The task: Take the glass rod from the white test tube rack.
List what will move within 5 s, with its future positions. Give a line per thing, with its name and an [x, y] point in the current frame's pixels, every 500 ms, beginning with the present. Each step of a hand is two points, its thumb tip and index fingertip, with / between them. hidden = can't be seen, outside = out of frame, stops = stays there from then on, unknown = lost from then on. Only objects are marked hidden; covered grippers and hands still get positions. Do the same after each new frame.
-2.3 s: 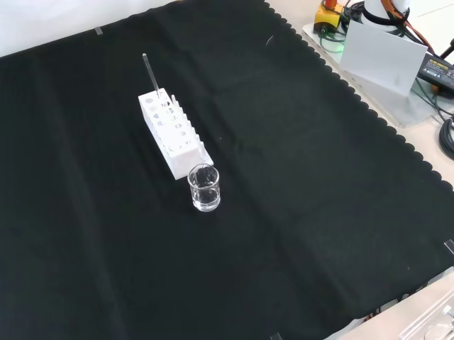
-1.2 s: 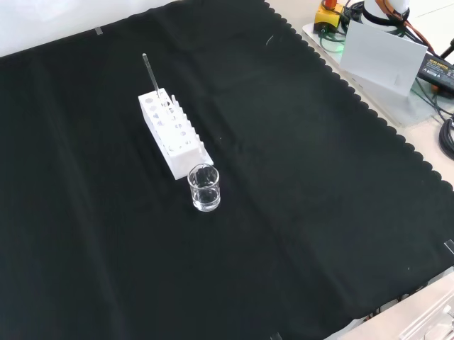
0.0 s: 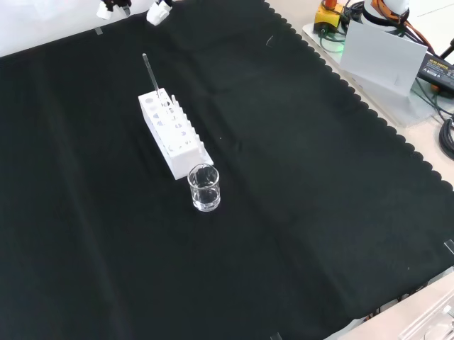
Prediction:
glass rod: [155, 87] [155, 87] [155, 87] [155, 87] [155, 87] [155, 87] [155, 87] [156, 87] [154, 77] [150, 59] [149, 37]
white and black robot hand: [104, 16]/[152, 22] [111, 24]/[156, 27] [112, 32]/[156, 33] [117, 44]/[158, 45] [119, 55]/[157, 54] [128, 64]/[157, 62] [136, 71]/[154, 68] [143, 71]/[153, 68] [140, 58]/[150, 56] [139, 34]/[149, 32] [140, 8]/[151, 6]

